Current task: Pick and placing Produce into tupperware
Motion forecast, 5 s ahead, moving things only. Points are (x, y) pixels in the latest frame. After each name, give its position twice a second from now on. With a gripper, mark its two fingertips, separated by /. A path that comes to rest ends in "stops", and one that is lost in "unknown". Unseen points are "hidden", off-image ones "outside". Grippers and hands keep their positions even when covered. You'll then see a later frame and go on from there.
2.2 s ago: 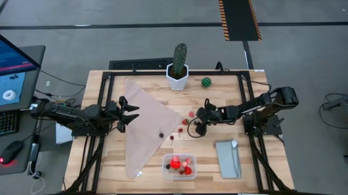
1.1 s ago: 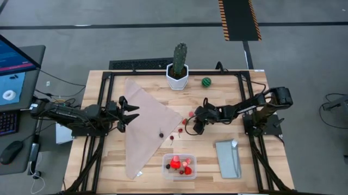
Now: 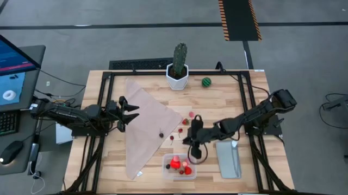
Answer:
dark red cherry: (184, 142) (184, 159) (183, 168) stops
red strawberry: (185, 122) (185, 122) (185, 122) (185, 122) (185, 122) (185, 122) (185, 122) (185, 122) (185, 121) (182, 124) (181, 143)
robot's right gripper: (183, 143)/(183, 141) (185, 160)/(185, 158) (183, 168)/(182, 160) (184, 145)/(185, 136) (189, 124)/(190, 117) (193, 119)/(194, 114) (191, 120)/(192, 116) (189, 121)/(190, 117) (189, 121)/(189, 120) (184, 123)/(184, 122) (184, 142)/(184, 142)

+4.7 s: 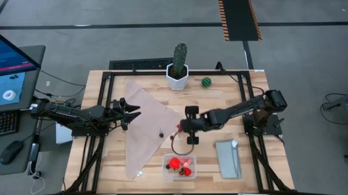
red strawberry: (180, 126) (181, 154) (181, 159) (182, 161) (182, 164) stops
robot's right gripper: (184, 126)/(184, 126) (186, 153)/(186, 153) (186, 158)/(186, 157) (184, 159)/(184, 153) (188, 135)/(189, 126) (188, 117)/(189, 109) (191, 113)/(193, 107) (190, 114)/(192, 108) (191, 115)/(193, 109) (190, 117)/(192, 112) (191, 117)/(191, 115)

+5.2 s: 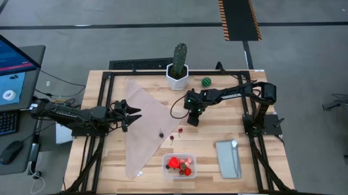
pink raspberry: hidden hidden (179, 136) (179, 150) hidden (184, 161) stops
robot's right gripper: (189, 118)/(190, 116) (182, 119)/(183, 117) (177, 137)/(177, 135) (180, 158)/(180, 155) (179, 163)/(179, 158) (182, 164)/(180, 153) (189, 123)/(191, 113) (203, 86)/(208, 78) (206, 93)/(210, 86) (210, 97)/(216, 89) (204, 94)/(210, 85)

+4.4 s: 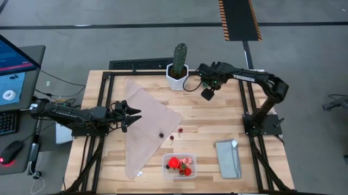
robot's right gripper: (209, 94)/(215, 87) (206, 93)/(212, 84) (201, 96)/(205, 83) (203, 95)/(208, 86) (205, 87)/(210, 81) (203, 92)/(206, 84) (201, 94)/(204, 86) (208, 80)/(213, 74) (208, 83)/(212, 76) (204, 86)/(208, 78) (202, 87)/(205, 80)

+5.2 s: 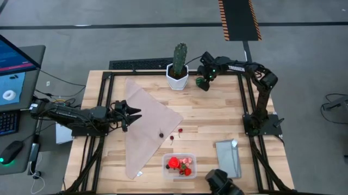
small green toy watermelon: (200, 82) (196, 82) (193, 83) (198, 86) (202, 87) (198, 86) (194, 85) (196, 85) (200, 87) (199, 86) (195, 85)
robot's right gripper: (201, 87)/(204, 79) (197, 88)/(200, 81) (199, 89)/(201, 84) (199, 94)/(200, 92) (200, 86)/(203, 82) (200, 94)/(204, 91) (201, 92)/(207, 88) (202, 91)/(209, 88) (199, 89)/(205, 88) (195, 89)/(205, 88) (191, 90)/(203, 89)

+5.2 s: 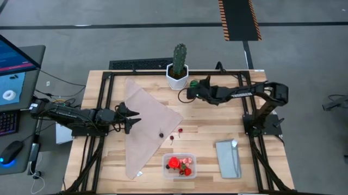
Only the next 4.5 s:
robot's right gripper: (191, 90)/(203, 89) (192, 87)/(204, 85) (193, 87)/(204, 85) (193, 87)/(202, 86) (192, 90)/(202, 89) (192, 94)/(198, 93) (189, 91)/(199, 89) (188, 94)/(198, 93) (187, 94)/(194, 92) (186, 99)/(194, 97)

